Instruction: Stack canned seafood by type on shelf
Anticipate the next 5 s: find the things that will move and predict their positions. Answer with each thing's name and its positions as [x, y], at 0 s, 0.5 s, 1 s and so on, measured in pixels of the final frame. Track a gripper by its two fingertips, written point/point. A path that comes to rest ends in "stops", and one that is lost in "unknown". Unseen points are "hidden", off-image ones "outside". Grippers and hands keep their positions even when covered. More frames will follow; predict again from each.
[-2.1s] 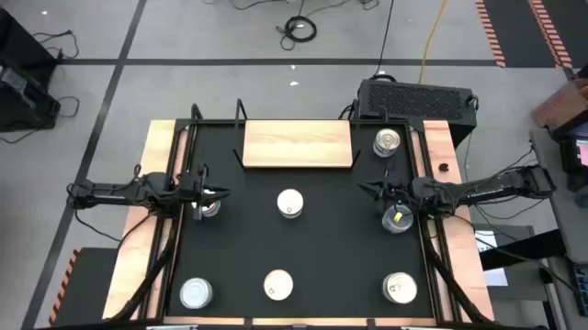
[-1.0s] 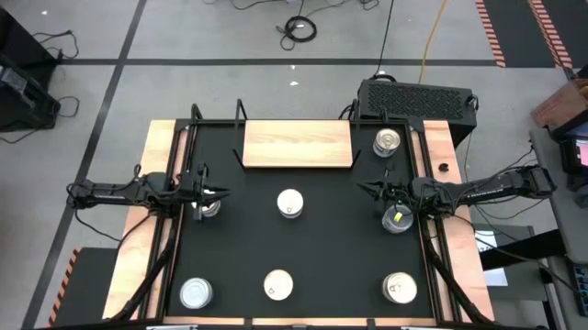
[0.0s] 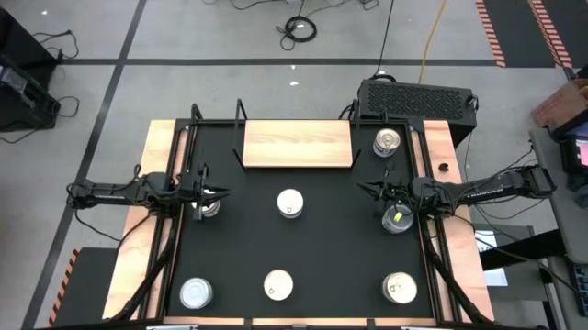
left gripper: [230, 191]/[230, 193] [230, 191]/[230, 193] [231, 189]/[231, 192] [230, 188]/[230, 191] [223, 186]/[223, 189] [243, 183]/[241, 186] [278, 180]/[272, 184] [297, 180]/[284, 184] [304, 183]/[282, 189] [305, 189]/[279, 196] [303, 194]/[279, 201]
right gripper: [357, 183]/[357, 186] [357, 183]/[357, 186] [357, 183]/[357, 186] [357, 183]/[357, 186] [354, 178]/[354, 181] [337, 183]/[337, 186] [318, 192]/[318, 196] [325, 187]/[326, 198] [329, 188]/[330, 203] [338, 196]/[339, 210] [341, 199]/[343, 214]

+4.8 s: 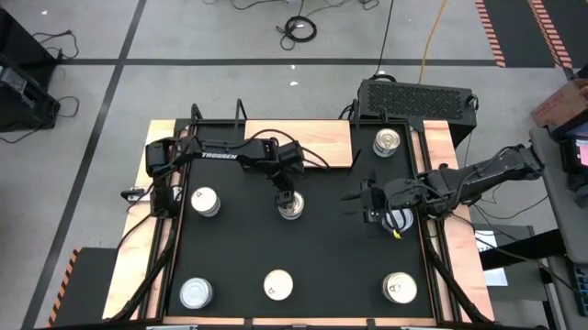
small silver pull-tab can: [291, 204] [292, 202] [293, 201] [295, 194] [300, 177] [293, 151] [286, 136] [279, 133] [274, 132] stops
left gripper: [303, 194]/[278, 201] [304, 194]/[279, 200] [304, 193]/[280, 200] [305, 186]/[282, 194] [309, 169]/[288, 178] [301, 143]/[282, 154] [292, 127]/[276, 140] [285, 125]/[269, 138] [280, 124]/[264, 137] stops

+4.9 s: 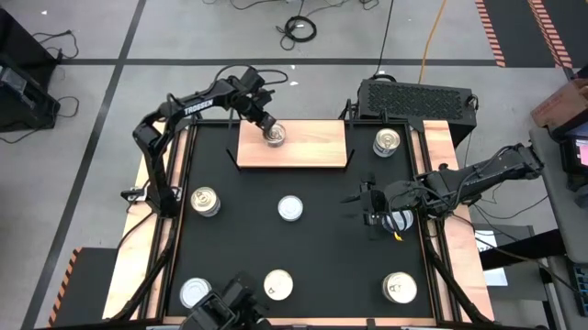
left gripper: [282, 126]/[263, 140] [285, 126]/[262, 137] [296, 133]/[272, 141] [291, 134]/[277, 140] [285, 135]/[275, 139] [282, 133]/[274, 137] [281, 137]/[274, 140] [267, 157]/[259, 159] [247, 185]/[240, 185] [243, 196]/[235, 197] [253, 223]/[244, 223]
right gripper: [340, 202]/[343, 216] [340, 202]/[343, 216] [340, 202]/[343, 216] [340, 202]/[343, 216] [340, 202]/[343, 216] [340, 202]/[343, 216] [340, 202]/[343, 216] [336, 203]/[339, 218] [327, 206]/[330, 221] [323, 208]/[326, 223] [323, 211]/[326, 226]

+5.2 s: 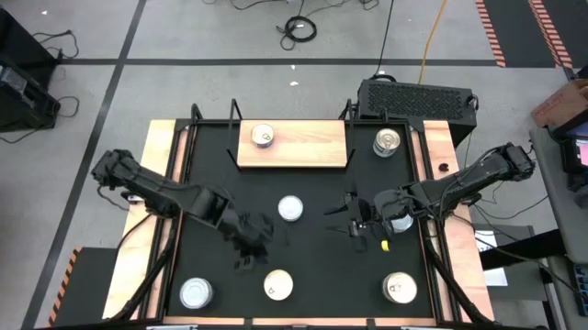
left gripper: [259, 241]/[250, 239] [273, 260]/[254, 256] [281, 266]/[258, 261] [284, 266]/[259, 262] [286, 269]/[260, 265] [288, 273]/[262, 270] [289, 275]/[263, 273] [291, 276]/[263, 276] [291, 277]/[264, 279] stops

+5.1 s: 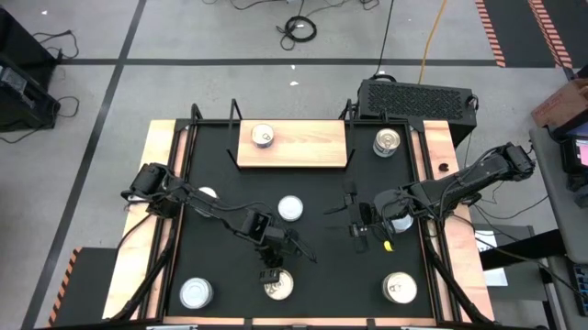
small gold pull-tab can: [278, 284] [285, 275] [294, 241] [293, 188] [280, 159] [269, 154] [265, 152] [261, 151] stops
left gripper: [292, 278]/[265, 281] [297, 268]/[271, 272] [306, 234]/[280, 240] [302, 180]/[280, 190] [287, 150]/[269, 162] [277, 146]/[259, 159] [273, 144]/[255, 156] [269, 143]/[251, 155] [270, 143]/[249, 155] [270, 143]/[246, 155] [265, 148]/[242, 158]
right gripper: [323, 214]/[326, 228] [324, 213]/[327, 228] [334, 209]/[337, 224] stops

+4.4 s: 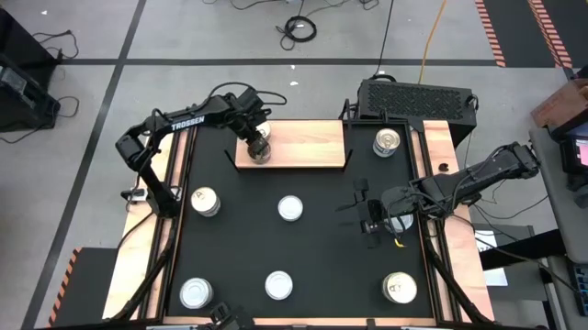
left gripper: [271, 142]/[247, 154] [266, 147]/[243, 157] [260, 152]/[239, 161] [241, 172]/[220, 178] [230, 191]/[207, 195] [228, 197]/[206, 202] [220, 194]/[205, 208] [216, 192]/[203, 210] stops

